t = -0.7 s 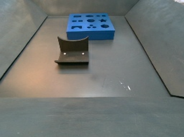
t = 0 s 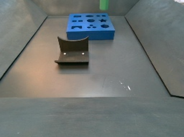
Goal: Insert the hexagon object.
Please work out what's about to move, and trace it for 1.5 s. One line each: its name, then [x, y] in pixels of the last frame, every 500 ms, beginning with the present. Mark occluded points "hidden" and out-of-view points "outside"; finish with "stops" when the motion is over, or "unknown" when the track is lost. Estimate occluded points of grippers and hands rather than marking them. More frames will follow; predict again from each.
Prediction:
green hexagonal peg: [104, 1] [106, 11] [107, 15] [107, 15]

